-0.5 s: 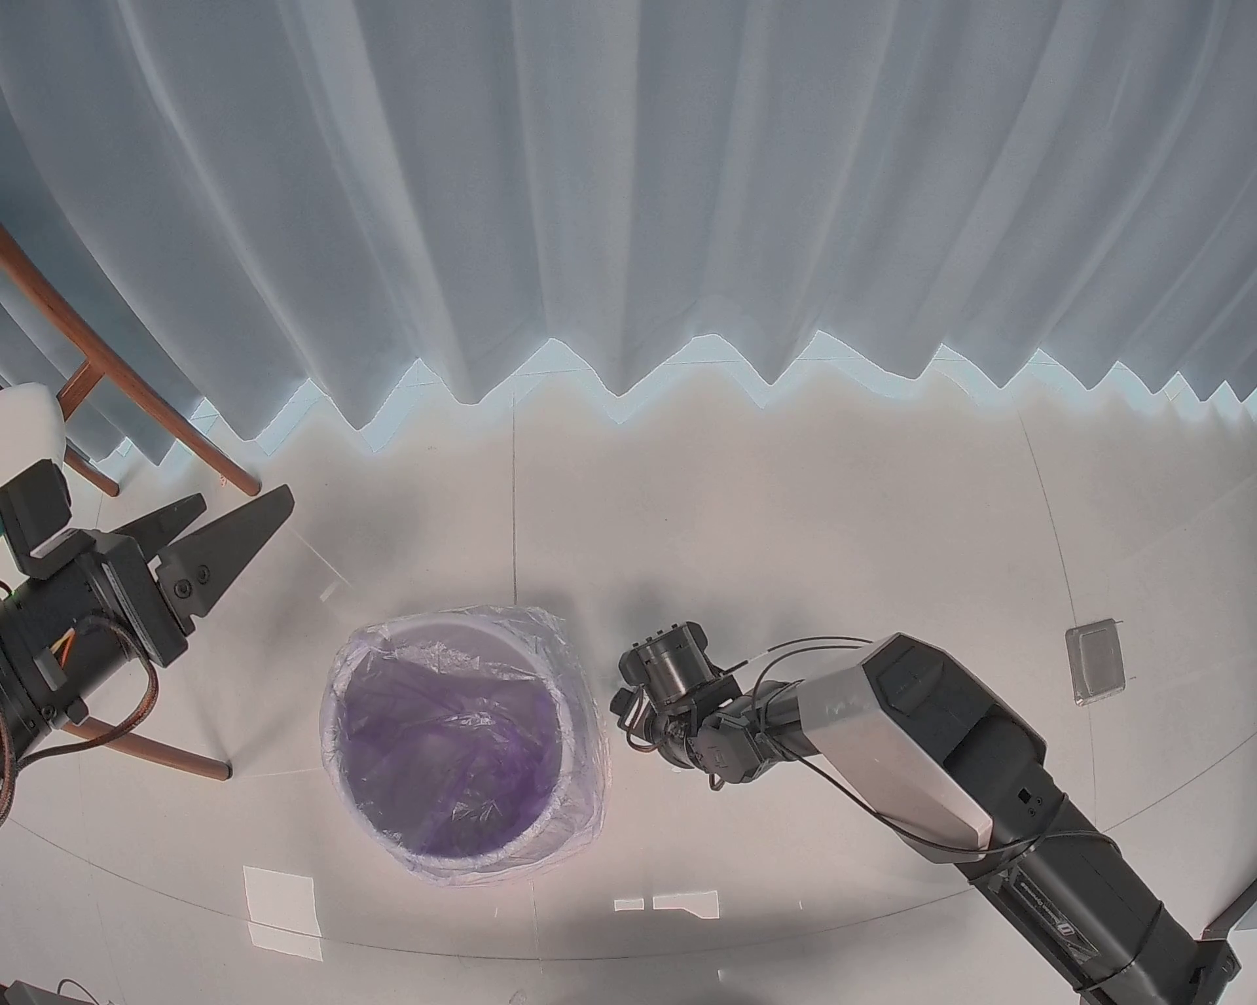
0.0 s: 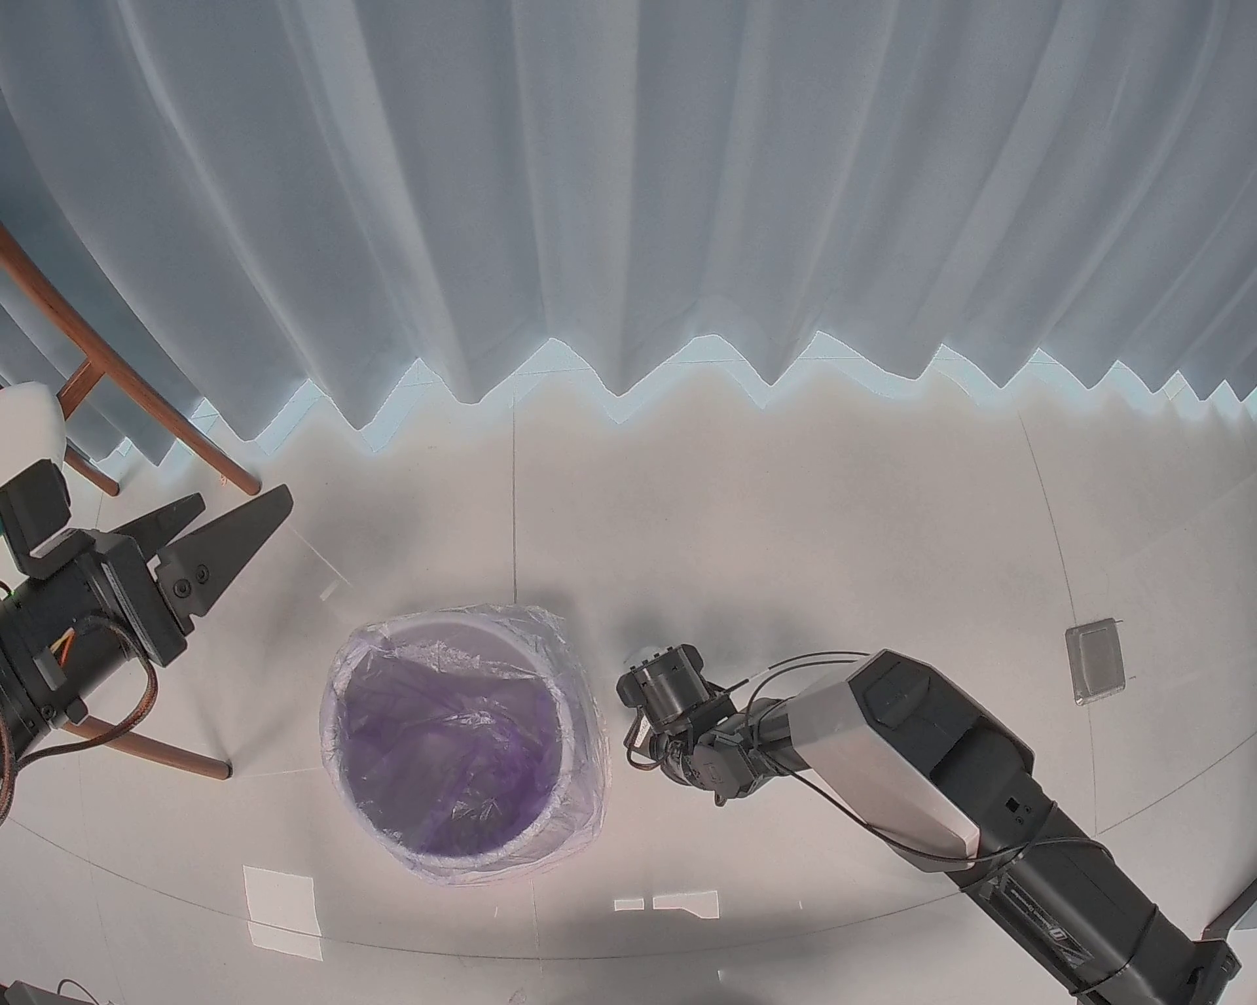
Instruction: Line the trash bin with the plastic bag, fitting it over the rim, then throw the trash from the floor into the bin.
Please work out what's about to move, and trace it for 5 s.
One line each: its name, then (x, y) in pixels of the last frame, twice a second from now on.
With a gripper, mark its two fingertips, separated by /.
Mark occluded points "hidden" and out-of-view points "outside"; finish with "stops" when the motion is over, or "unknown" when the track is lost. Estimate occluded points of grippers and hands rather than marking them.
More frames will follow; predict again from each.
crumpled white trash: hidden hidden (668, 650) hidden hidden hidden (676, 648) (682, 597) (658, 612) (628, 631) (606, 643)
robot's left gripper: (202, 500)/(285, 499) (200, 499)/(283, 497) (201, 500)/(283, 500) (202, 503)/(285, 504) (204, 506)/(287, 508) (203, 504)/(285, 506) (201, 501)/(284, 504) (197, 499)/(280, 501) (202, 530)/(284, 536) (213, 547)/(274, 563) (211, 544)/(270, 563)
robot's right gripper: (662, 737)/(673, 742) (656, 630)/(661, 633) (663, 628)/(739, 660) (642, 631)/(721, 656) (667, 646)/(689, 653) (682, 655)/(686, 657) (695, 636)/(700, 638) (720, 566)/(725, 568) (681, 580)/(687, 583) (647, 600)/(654, 604) (623, 616)/(630, 619)

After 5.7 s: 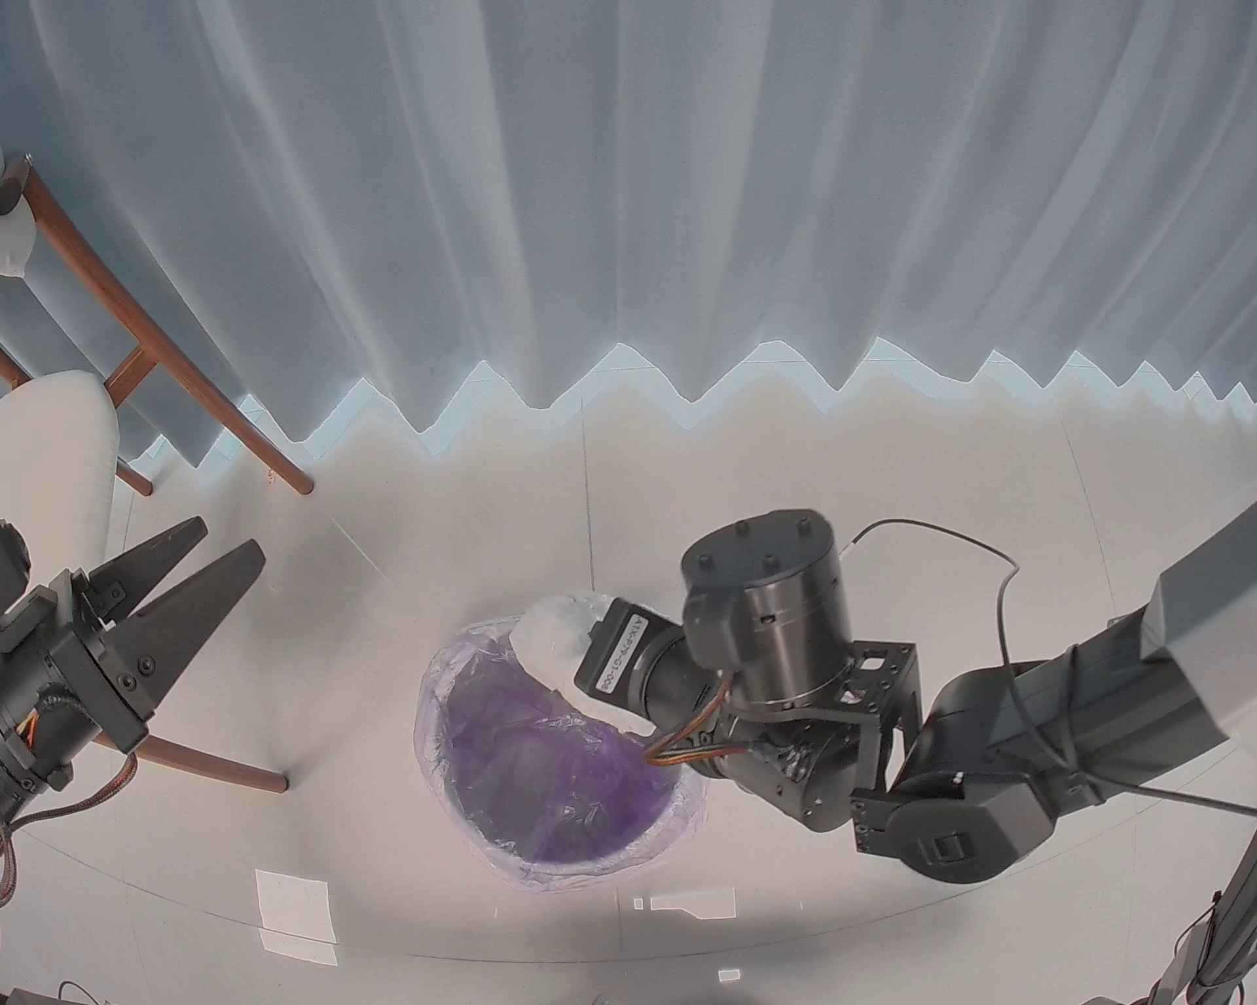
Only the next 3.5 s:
crumpled white trash: (583, 661) (569, 712) (585, 747) (599, 758) stops
robot's left gripper: (201, 525)/(253, 556) (197, 509)/(247, 542) (198, 486)/(256, 527) (172, 463)/(235, 480) (82, 493)/(144, 489) (4, 728)/(62, 764) (47, 829)/(132, 876) (32, 836)/(110, 860)
robot's right gripper: (602, 635)/(608, 638) (585, 707)/(591, 708) (550, 711)/(622, 732) (626, 595)/(742, 633) (1076, 497)/(1140, 544) (1232, 664)/outside (1187, 829)/(1250, 799) (1197, 828)/outside

